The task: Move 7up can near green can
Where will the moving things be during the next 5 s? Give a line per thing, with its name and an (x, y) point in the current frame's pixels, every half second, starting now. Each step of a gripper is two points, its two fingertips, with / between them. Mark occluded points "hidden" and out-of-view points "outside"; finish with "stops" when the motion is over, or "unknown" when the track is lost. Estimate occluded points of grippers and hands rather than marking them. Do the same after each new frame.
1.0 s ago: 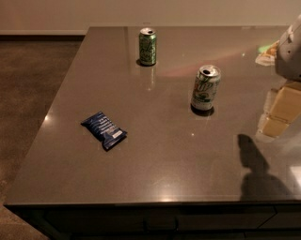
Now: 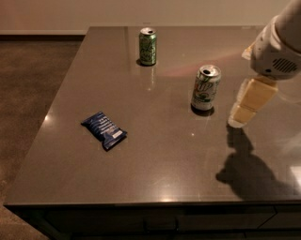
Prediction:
white and green 7up can: (206, 88) (206, 88) (206, 88) (206, 88) (205, 88) (200, 85) (190, 76) (182, 66) (175, 55) (170, 54) (164, 54)
robot gripper with tan fingers: (234, 125)/(235, 107) (217, 112)/(220, 96) (205, 102)/(208, 87) (200, 100)/(204, 85) (198, 96)/(201, 84) (195, 88)/(198, 81) (186, 78)/(189, 72) (178, 67)/(181, 61) (169, 57)/(173, 51) (164, 55)/(168, 49) (158, 55)/(162, 50)

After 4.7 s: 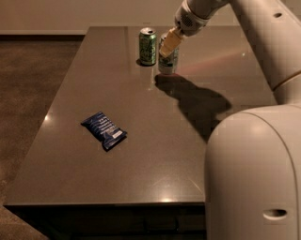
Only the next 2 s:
white and green 7up can: (168, 53) (162, 54) (159, 55) (157, 56) (156, 57)
robot gripper with tan fingers: (162, 54)/(166, 49) (156, 56)/(159, 50) (153, 57)/(156, 51) (151, 58)/(155, 52) (150, 59)/(154, 53)

